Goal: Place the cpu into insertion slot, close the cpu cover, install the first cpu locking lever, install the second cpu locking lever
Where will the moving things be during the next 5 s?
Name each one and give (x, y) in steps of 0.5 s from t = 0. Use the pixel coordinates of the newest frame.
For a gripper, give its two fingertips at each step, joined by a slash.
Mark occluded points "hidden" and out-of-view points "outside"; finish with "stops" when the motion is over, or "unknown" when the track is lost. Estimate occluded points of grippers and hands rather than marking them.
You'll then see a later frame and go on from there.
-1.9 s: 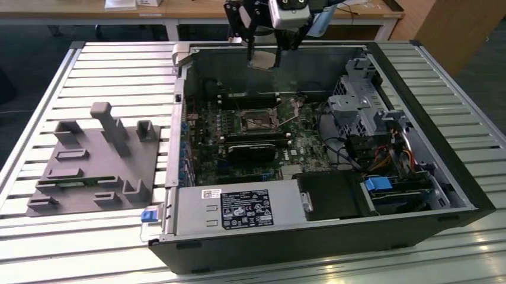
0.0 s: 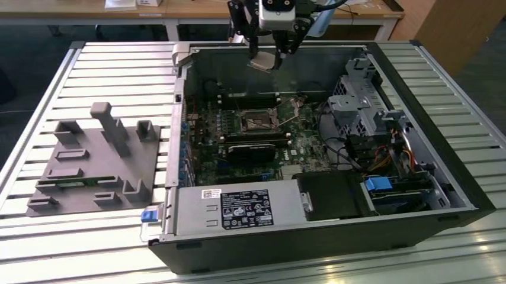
gripper: (276, 74)/(255, 65) (276, 74)/(256, 65) (276, 75)/(256, 66) (276, 77)/(257, 66) (275, 78)/(257, 67) (274, 79)/(257, 67) (273, 80)/(257, 68) (272, 82)/(257, 69) stops

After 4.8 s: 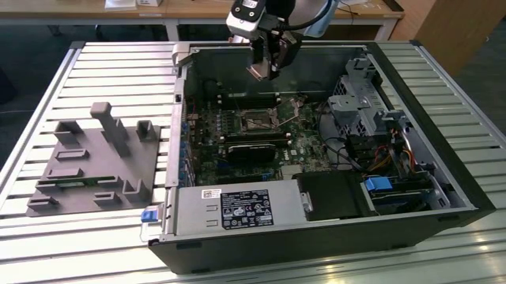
square silver CPU: (262, 69) (262, 71) (262, 72) (262, 73) (261, 74) (261, 75) (261, 76) (261, 77) (261, 78) stops
gripper: (271, 85)/(258, 71) (271, 86)/(259, 72) (270, 87)/(259, 73) (269, 88)/(260, 74) (269, 89)/(260, 74) (268, 90)/(260, 75) (267, 92)/(261, 76) (267, 93)/(261, 77) (267, 94)/(261, 79) (266, 96)/(261, 81) (265, 99)/(261, 83)

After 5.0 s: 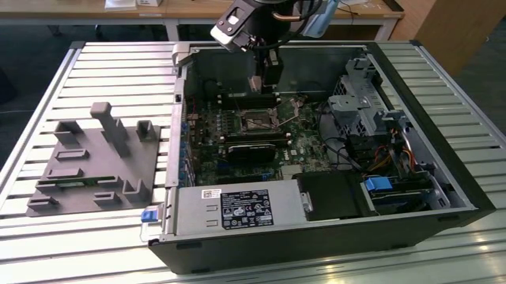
square silver CPU: (261, 82) (261, 84) (260, 86) (260, 88) (260, 90) (260, 92) (260, 94) (260, 96) (260, 98) stops
gripper: (265, 99)/(261, 83) (265, 100)/(261, 85) (265, 102)/(261, 86) (265, 103)/(261, 88) (265, 105)/(260, 90) (264, 107)/(260, 92) (264, 109)/(260, 94) (264, 111)/(260, 96) (263, 113)/(260, 98) stops

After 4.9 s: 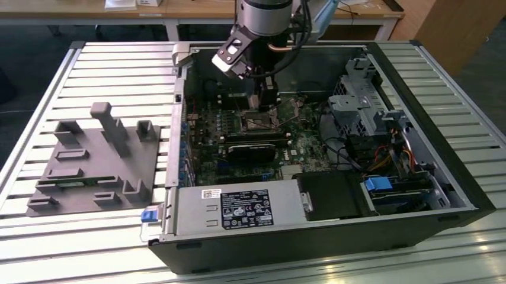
square silver CPU: (259, 102) (259, 103) (259, 105) (259, 107) (259, 109) (259, 111) (259, 113) (259, 114) (259, 116) stops
gripper: (263, 116)/(259, 101) (262, 118)/(259, 103) (262, 120)/(259, 105) (262, 121)/(259, 106) (261, 123)/(258, 108) (261, 125)/(258, 110) (261, 126)/(258, 112) (261, 128)/(258, 113) stops

